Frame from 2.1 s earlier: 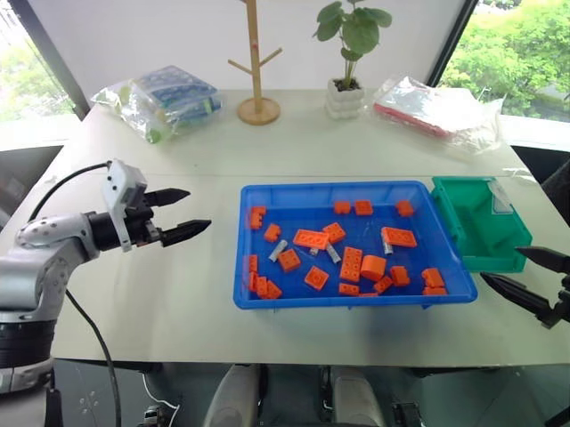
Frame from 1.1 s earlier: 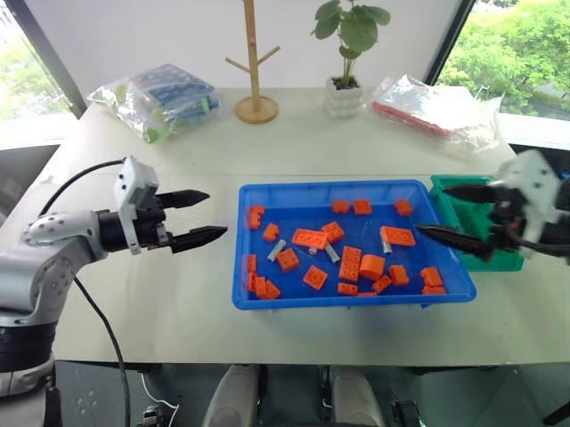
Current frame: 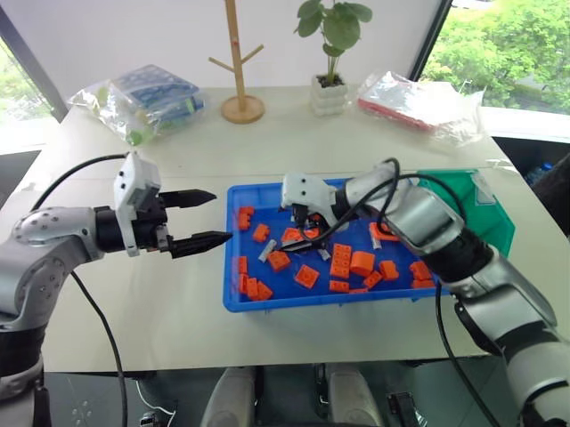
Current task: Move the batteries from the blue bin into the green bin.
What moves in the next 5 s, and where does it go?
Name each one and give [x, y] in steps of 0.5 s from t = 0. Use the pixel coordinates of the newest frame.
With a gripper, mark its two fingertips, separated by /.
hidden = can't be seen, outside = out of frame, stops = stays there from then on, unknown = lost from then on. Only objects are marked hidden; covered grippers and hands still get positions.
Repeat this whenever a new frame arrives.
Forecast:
silver battery: [267, 251] [265, 251] [265, 251] [265, 251] [264, 250] [261, 247] [258, 243] [259, 244] [285, 230] [402, 169] [468, 202]
square orange brick: [278, 260] [277, 260] [280, 259] [288, 260] [293, 260] [294, 257] [294, 257] [296, 257] stops
left gripper: [217, 197]/[233, 234] [211, 203]/[227, 242] [205, 204]/[222, 244] [205, 194]/[222, 234] [205, 193]/[224, 232] [207, 193]/[225, 232] [210, 190]/[228, 230] [211, 191]/[228, 230] [214, 198]/[230, 237] [222, 207]/[234, 247] [228, 206]/[238, 247]
right gripper: [278, 249]/[280, 209] [269, 251]/[258, 212] [264, 255]/[248, 215] [270, 259]/[252, 220] [268, 262]/[254, 235] [268, 257]/[260, 240] [271, 257]/[260, 238] [269, 256]/[261, 237] [289, 233]/[286, 226] [405, 177]/[409, 170] [448, 197]/[458, 188]

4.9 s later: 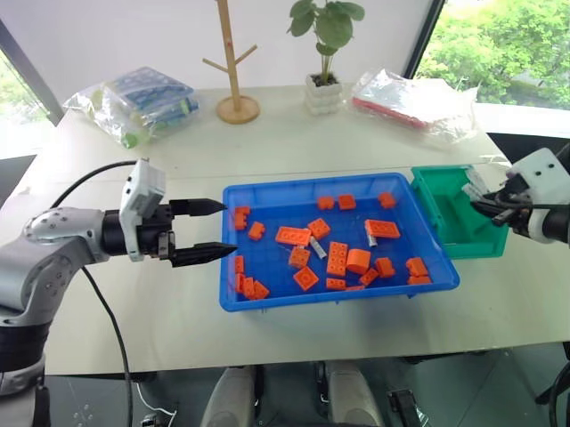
silver battery: [474, 194] [454, 223] hidden [454, 226] [453, 226] hidden hidden hidden hidden hidden [459, 230]
silver battery: [302, 243] [301, 243] [302, 243] hidden [317, 246] [316, 246] [316, 246] [315, 245] [309, 242] [302, 206] [448, 160]
silver battery: [317, 247] [316, 247] [318, 247] [319, 248] [326, 249] [327, 248] [327, 249] [330, 248] [332, 248] [329, 247] [336, 249]
long orange brick: [293, 236] [292, 236] [293, 236] [294, 235] [297, 221] [297, 219] [298, 219] [298, 219] [297, 219] [298, 219] [303, 219]
square orange brick: [319, 228] [318, 228] [319, 228] hidden hidden [330, 224] [330, 224] hidden hidden [330, 224] [336, 226]
long orange brick: [337, 259] [336, 259] [337, 259] [337, 259] [338, 260] [338, 260] [338, 260] [344, 261] [351, 262] [353, 261] [358, 262]
rounded orange brick: [358, 261] [357, 260] [358, 261] [358, 261] [359, 261] [359, 261] [359, 261] [366, 261] [373, 261] [374, 262] [379, 264]
left gripper: [228, 207]/[238, 247] [229, 203]/[240, 245] [227, 200]/[239, 240] [225, 199]/[239, 239] [225, 196]/[239, 235] [227, 196]/[240, 235] [227, 192]/[241, 231] [228, 191]/[242, 230] stops
right gripper: [471, 204]/[478, 197] [386, 179]/[402, 160] [300, 234]/[317, 210] [288, 244]/[296, 221] [302, 248]/[295, 231] [314, 207]/[314, 196] [324, 235]/[320, 224] [321, 258]/[309, 230] [309, 250]/[307, 240] [299, 210]/[301, 204] [446, 169]/[453, 163]

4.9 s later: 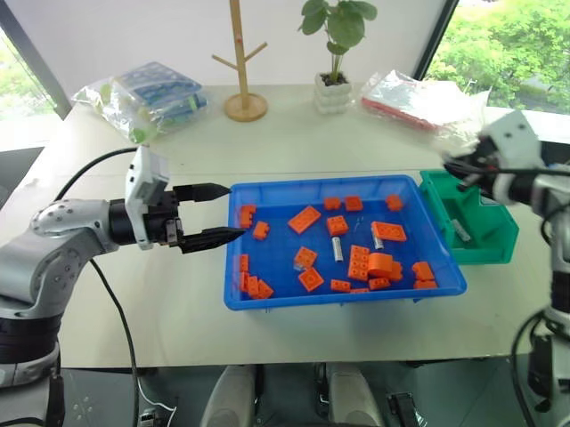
silver battery: [338, 249] [329, 247] [335, 248] [332, 247] [377, 198] [458, 202] [463, 229] hidden hidden [453, 241] [451, 240]
silver battery: [377, 238] [370, 236] hidden hidden [373, 237] [373, 237] [371, 236] [369, 235] [363, 236] stops
blue bin: [341, 243] [334, 242] [340, 243] [336, 242] [337, 242] [338, 242] [335, 242] [333, 242] [326, 241] stops
green bin: [469, 217] [460, 212] [468, 216] [462, 214] [463, 214] [464, 214] [460, 213] [457, 211] [451, 209] [455, 213] [456, 213]
square orange brick: [305, 257] [299, 257] [305, 257] [301, 257] [301, 257] [302, 257] [300, 257] [298, 257] [292, 256] stops
long orange brick: [304, 219] [297, 219] [304, 219] [300, 219] [300, 219] [301, 219] [298, 219] [296, 218] stops
square orange brick: [337, 226] [330, 224] [336, 225] [333, 224] [333, 225] [333, 225] [331, 224] [329, 224] [324, 224] stops
long orange brick: [388, 231] [381, 229] [387, 231] [384, 229] [383, 229] [385, 230] [382, 229] [380, 228] [374, 228] stops
left gripper: [231, 190]/[246, 230] [240, 189]/[252, 229] [240, 192]/[253, 231] [241, 191]/[253, 231] [241, 188]/[254, 228] [247, 185]/[259, 226] [248, 183]/[259, 225] [245, 180]/[257, 222] [242, 180]/[256, 222] stops
right gripper: [444, 165]/[448, 160] [458, 189]/[482, 179] [337, 230]/[357, 222] [329, 242]/[339, 234] [374, 198]/[380, 193] [453, 196]/[459, 191] [434, 183]/[458, 158] [405, 233]/[411, 196] [388, 245]/[386, 207] [396, 243]/[389, 206] [388, 245]/[380, 209]

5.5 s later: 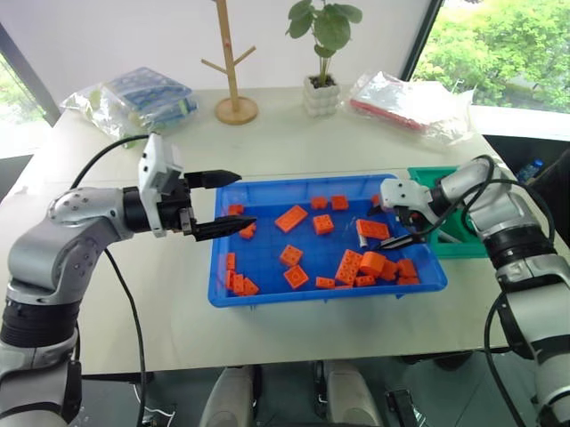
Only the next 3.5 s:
silver battery: [449, 238] hidden hidden hidden hidden hidden hidden [460, 240]
silver battery: [362, 236] [357, 237] [350, 238] [339, 239] [338, 238] [381, 239] [423, 240] [452, 241]
green bin: [454, 213] [457, 213] [458, 213] [459, 213] [457, 212] [459, 213] [462, 214] [466, 216]
right gripper: [373, 248]/[367, 213] [346, 227]/[341, 203] [318, 218]/[317, 202] [327, 230]/[338, 218] [336, 242]/[341, 233] [377, 230]/[390, 215] [418, 219]/[439, 197] [451, 206]/[484, 181]

